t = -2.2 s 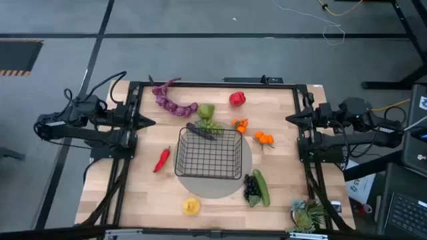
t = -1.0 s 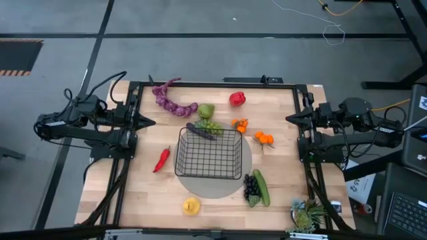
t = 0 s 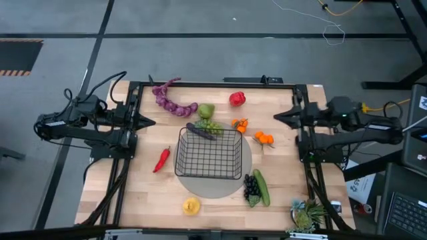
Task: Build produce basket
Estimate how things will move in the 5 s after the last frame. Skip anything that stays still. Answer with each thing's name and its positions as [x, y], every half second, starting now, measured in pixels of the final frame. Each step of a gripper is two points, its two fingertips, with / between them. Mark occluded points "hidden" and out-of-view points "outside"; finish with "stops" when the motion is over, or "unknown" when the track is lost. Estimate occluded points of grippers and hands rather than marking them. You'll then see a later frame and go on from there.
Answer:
robot's left gripper: [156, 123]/[156, 123] [157, 121]/[157, 121] [155, 114]/[155, 114] [165, 113]/[165, 113] [180, 105]/[181, 111] [190, 113]/[190, 119] [171, 98]/[175, 102] [161, 101]/[165, 103] [147, 138]/[151, 140] [155, 155]/[158, 158] [156, 161]/[159, 164]
robot's right gripper: [272, 118]/[272, 117] [258, 123]/[258, 122] [257, 120]/[257, 119] [257, 115]/[258, 107] [256, 111]/[258, 104] [257, 118]/[259, 111] [259, 121]/[261, 115] stops

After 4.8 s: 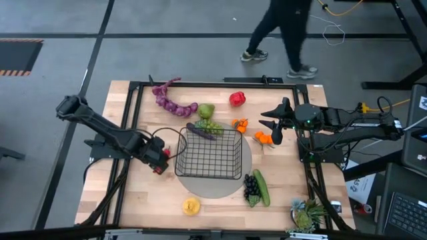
red chili pepper: [162, 160] [162, 160] hidden hidden [163, 160] [164, 160] [164, 158] [164, 151] [171, 133] [186, 132] [196, 135]
robot's left gripper: [154, 159]/[158, 162] [159, 163]/[162, 167] [156, 166]/[159, 170] [156, 165]/[159, 169] [156, 165]/[160, 168] [159, 165]/[162, 168] [160, 166]/[160, 167] [153, 155]/[154, 156] [164, 137]/[164, 138] [187, 134]/[188, 135] [191, 136]/[194, 140]

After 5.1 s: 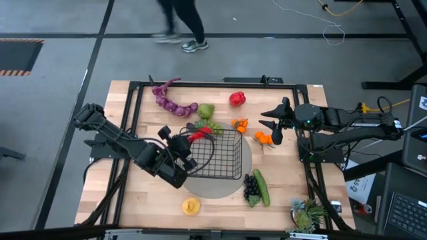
red chili pepper: [198, 135] [198, 149] stops
small orange fruit cluster: [240, 125] [240, 125] [240, 125] [240, 125] [240, 125] [240, 125] [239, 122] [236, 114] [233, 123] [230, 138] [228, 149]
robot's right gripper: [259, 121]/[261, 115] [259, 121]/[261, 115] [265, 124]/[268, 119] [256, 121]/[260, 116] [248, 118]/[251, 113] [241, 124]/[244, 120] [241, 123]/[242, 122] [241, 111]/[241, 111] [239, 140]/[238, 138] [235, 137]/[233, 132] [239, 107]/[242, 102]

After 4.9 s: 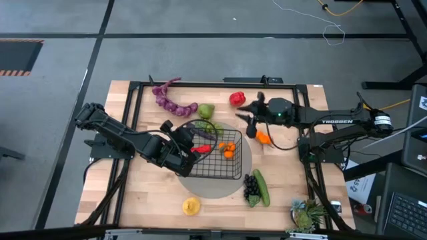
robot's left gripper: [192, 130]/[195, 134] [192, 130]/[195, 134] [192, 131]/[195, 135] [201, 152]/[202, 157] [191, 190]/[190, 195] [188, 192]/[187, 197] [190, 195]/[190, 200] [192, 210]/[193, 215] [192, 210]/[192, 215] [193, 208]/[192, 213] [190, 206]/[190, 211]
robot's right gripper: [236, 113]/[237, 108] [248, 120]/[251, 116] [255, 146]/[258, 142] [259, 164]/[261, 161] [260, 176]/[262, 172] [257, 180]/[259, 176] [248, 187]/[250, 183] [244, 196]/[246, 191] stops

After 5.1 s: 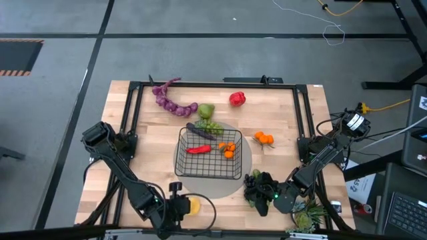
yellow pear: [191, 206] [191, 206] [191, 206] [194, 204] [199, 200] [204, 183] [212, 171] [224, 168] stops
robot's left gripper: [190, 206]/[190, 211] [191, 206]/[191, 211] [191, 206]/[191, 210] [192, 206]/[192, 206] [197, 203]/[197, 203] [201, 181]/[201, 182] [210, 152]/[210, 153] [212, 135]/[214, 139] [198, 117]/[200, 121] [189, 95]/[191, 98] [193, 87]/[195, 90]
robot's right gripper: [245, 198]/[247, 193] [246, 198]/[247, 193] [246, 198]/[247, 193] [246, 198]/[247, 193] [246, 197]/[247, 193] [246, 197]/[247, 193] [245, 195]/[246, 190] [245, 195]/[246, 190] [243, 191]/[245, 186] [241, 186]/[243, 181] [248, 173]/[249, 166]

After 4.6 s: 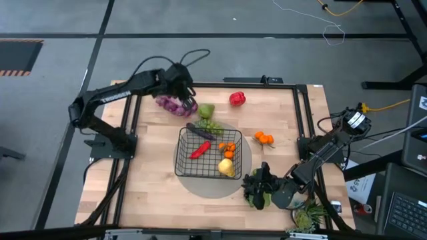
robot's left gripper: [188, 90]/[190, 93] [195, 91]/[197, 93] [198, 92]/[200, 94] [203, 92]/[205, 94] [199, 87]/[201, 90] [175, 97]/[179, 103] [175, 97]/[178, 103] [186, 104]/[188, 110] [196, 116]/[196, 123] [200, 118]/[200, 125] [200, 121]/[200, 127]
robot's right gripper: [241, 186]/[243, 181] [250, 168]/[251, 161] [261, 147]/[264, 141] [267, 132]/[272, 127] [279, 112]/[285, 108] [279, 112]/[284, 108] [272, 121]/[276, 116] [272, 121]/[276, 116] [271, 121]/[275, 116] [270, 125]/[273, 120] [270, 125]/[273, 120]

